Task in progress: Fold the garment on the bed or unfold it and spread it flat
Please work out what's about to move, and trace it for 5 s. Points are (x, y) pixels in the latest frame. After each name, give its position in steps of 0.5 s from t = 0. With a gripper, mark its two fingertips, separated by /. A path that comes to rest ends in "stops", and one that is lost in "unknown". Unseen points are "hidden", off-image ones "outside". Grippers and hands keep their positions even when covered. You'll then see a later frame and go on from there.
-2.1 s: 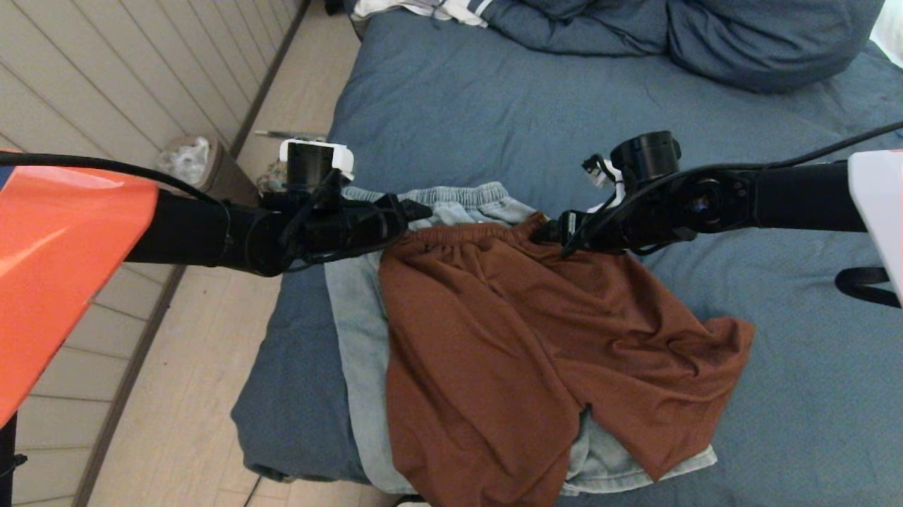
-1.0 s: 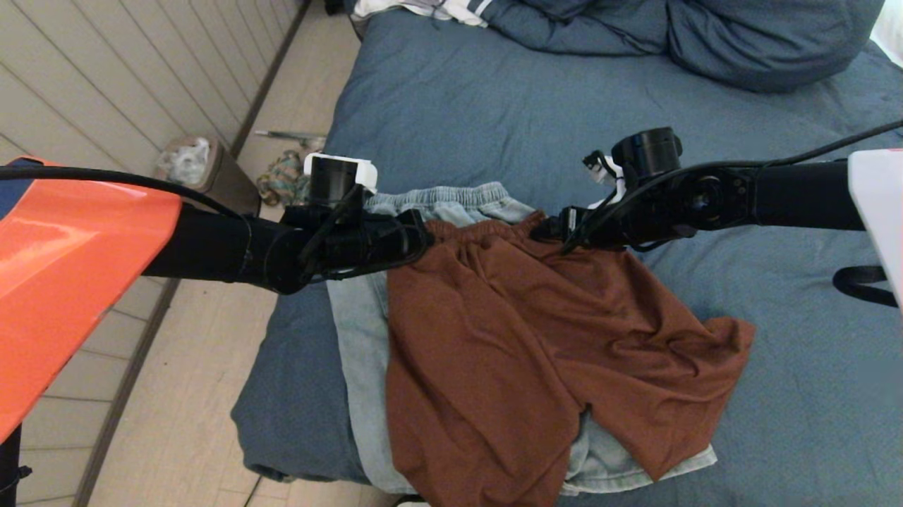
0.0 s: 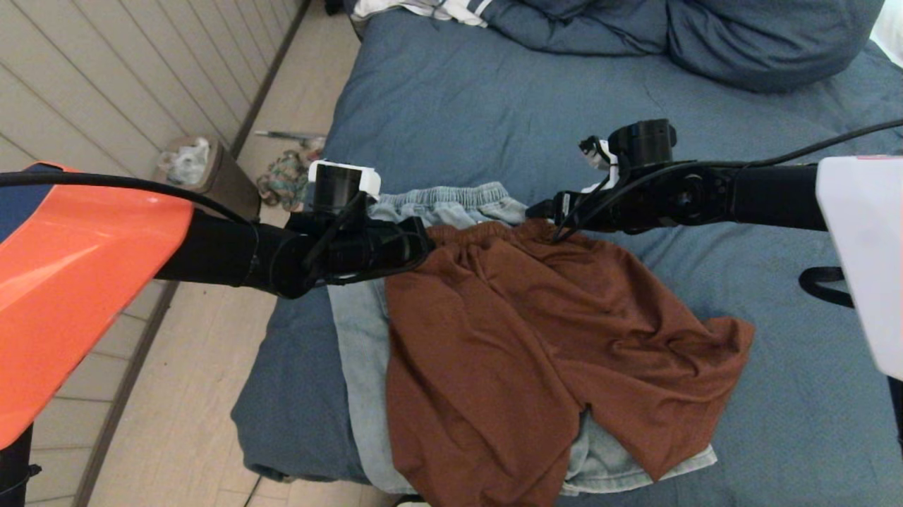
brown shorts: (540, 353) (540, 353) (540, 351) (537, 343) (532, 334) (527, 340) (519, 346) (512, 348) (507, 348) stops
robot's left gripper: (433, 245)/(434, 244) (433, 247)/(435, 246) (433, 240)/(434, 240) (433, 218)/(435, 218) (424, 194)/(426, 193) (425, 219)/(427, 219) (405, 219)/(406, 218) (388, 220)/(410, 208) (330, 226)/(368, 202) (276, 232)/(319, 200) (277, 239)/(322, 205)
robot's right gripper: (523, 214)/(571, 219) (522, 220)/(550, 222) (541, 205)/(544, 206) (547, 186)/(550, 187) (542, 161)/(546, 161) (498, 168)/(502, 169) (451, 198)/(455, 197) (447, 203)/(450, 202) (445, 187)/(449, 187) (395, 185)/(399, 185) (359, 225)/(364, 224)

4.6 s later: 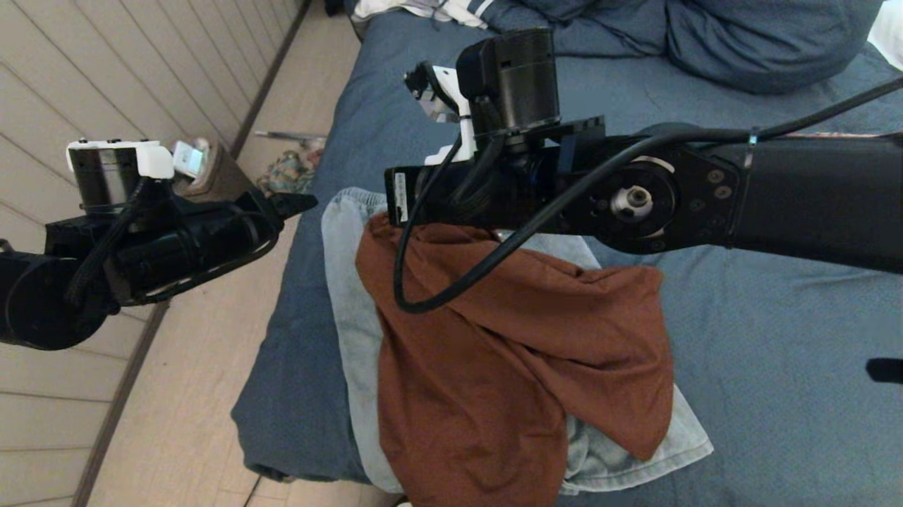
brown shorts: (502, 348) (502, 350) (502, 352) (502, 354) (502, 355) (502, 355) (502, 355) (502, 355) (502, 355) (504, 355) (490, 366)
robot's left gripper: (275, 232)/(318, 200) (279, 241)/(324, 207) (279, 243)/(324, 209) (289, 252)/(331, 217) (301, 272)/(344, 239) (311, 282)/(355, 252) (319, 289)/(364, 259) (323, 293)/(368, 265) (324, 293)/(369, 264) (325, 290)/(370, 262) (321, 279)/(366, 249)
robot's right gripper: (383, 190)/(388, 190) (358, 231)/(371, 227) (349, 221)/(402, 207) (496, 173)/(538, 170) (649, 235)/(651, 235) (656, 264)/(685, 264) (629, 271)/(678, 275) (619, 281)/(657, 285) (629, 280)/(631, 281) (622, 283)/(624, 283) (613, 372)/(615, 370)

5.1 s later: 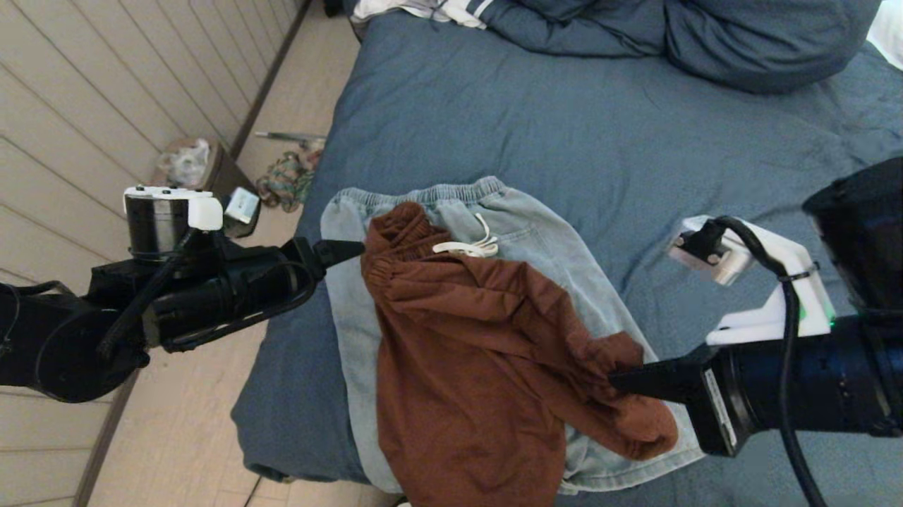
brown shorts: (488, 368) (474, 369) (457, 367) (450, 366) (448, 366) (449, 367) stops
robot's left gripper: (319, 276)/(365, 246) (290, 246)/(335, 210) (286, 241)/(331, 204) (277, 234)/(322, 195) (269, 229)/(313, 189) (272, 234)/(316, 195) (273, 237)/(318, 198) (307, 232)/(355, 200) (330, 217)/(378, 190) (323, 224)/(376, 203) (326, 236)/(362, 223)
robot's right gripper: (610, 383)/(612, 381) (546, 452)/(548, 450) (454, 487)/(456, 484) outside outside outside (376, 500)/(438, 450) (423, 288)/(454, 283) (443, 240)/(445, 240) (459, 237)/(460, 237) (464, 231)/(466, 230)

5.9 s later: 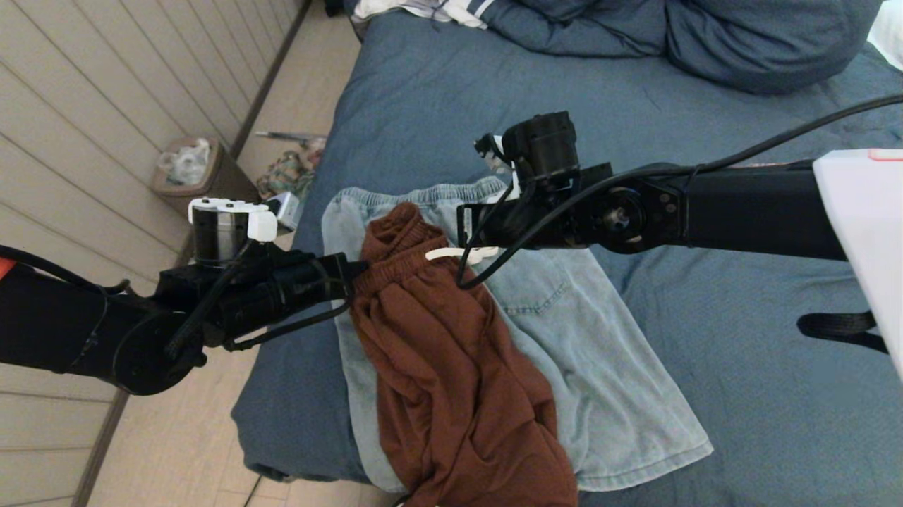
robot's left gripper: (346, 267)/(369, 263) (338, 274)/(382, 268) (340, 285)/(390, 279) (350, 284)/(380, 280) (364, 266)/(367, 266) (372, 222)/(375, 221) (377, 217)/(380, 216) (367, 221)/(391, 218) (319, 207)/(363, 199) (307, 278)/(309, 278) (319, 315)/(320, 315)
robot's right gripper: (458, 228)/(460, 228) (458, 229)/(460, 229) (458, 230)/(459, 230) (456, 233)/(458, 233) (456, 233)/(458, 233) (458, 230)/(460, 229) (458, 228)/(460, 228) (457, 229)/(459, 229) (458, 228)/(460, 228) (469, 239)/(471, 239) (525, 331)/(527, 330)

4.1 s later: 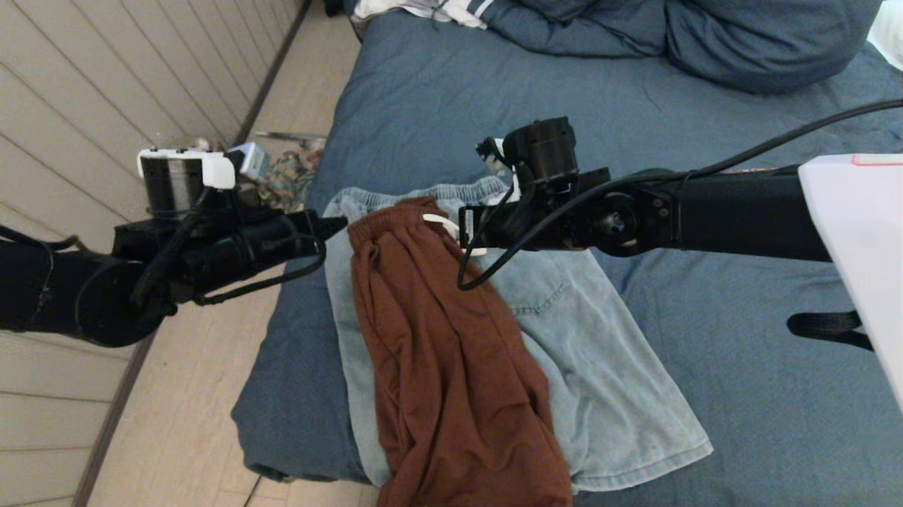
robot's left gripper: (310, 225)/(347, 219) (308, 297)/(309, 297) (325, 322)/(326, 322) (333, 326)/(333, 326) (333, 326)/(334, 326) (336, 330)/(337, 329) (344, 336)/(345, 336) stops
robot's right gripper: (459, 229)/(460, 229) (482, 259)/(484, 259) (531, 353)/(538, 351) (520, 463)/(553, 426) outside/(584, 465) outside/(565, 467) outside/(548, 486) outside (501, 464)/(502, 462) (494, 450)/(500, 444) (502, 478)/(534, 441)

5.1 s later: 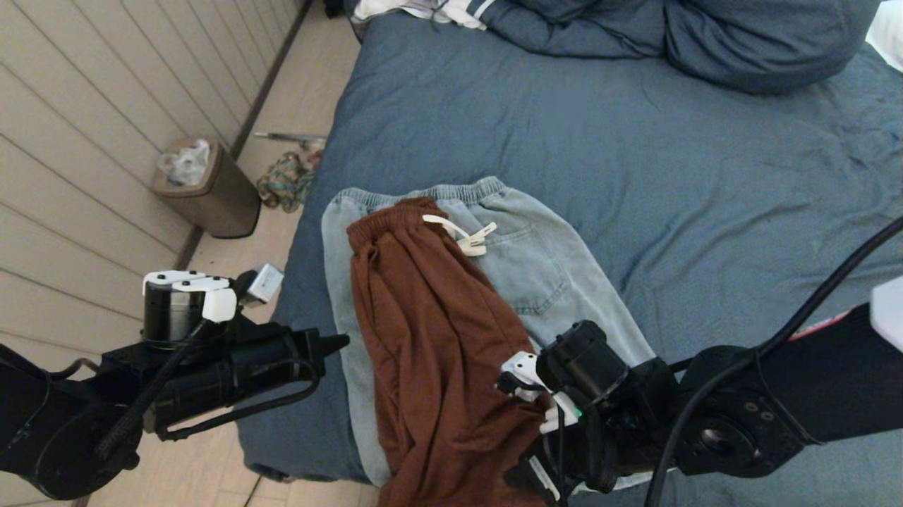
brown shorts: (449, 362) (449, 362) (449, 362) (448, 362) (446, 362) (439, 356) (429, 346) (421, 334) (416, 314) (412, 295) (409, 283)
robot's left gripper: (346, 339)/(347, 339) (348, 342)/(349, 342) (350, 342)/(350, 342) (353, 343)/(354, 343) (355, 346)/(356, 346) (354, 341)/(355, 341) (352, 335)/(353, 335) (332, 308)/(333, 308) (331, 307)/(332, 307) (337, 314)/(338, 313) (339, 317)/(340, 317)
robot's right gripper: (505, 482)/(539, 442) (522, 484)/(566, 435) (500, 467)/(546, 420) (486, 500)/(532, 442) outside/(539, 481) (515, 486)/(516, 484) (483, 435)/(485, 433) (440, 303)/(442, 303) (428, 186)/(430, 186) (424, 212)/(426, 212) (414, 209)/(448, 211)

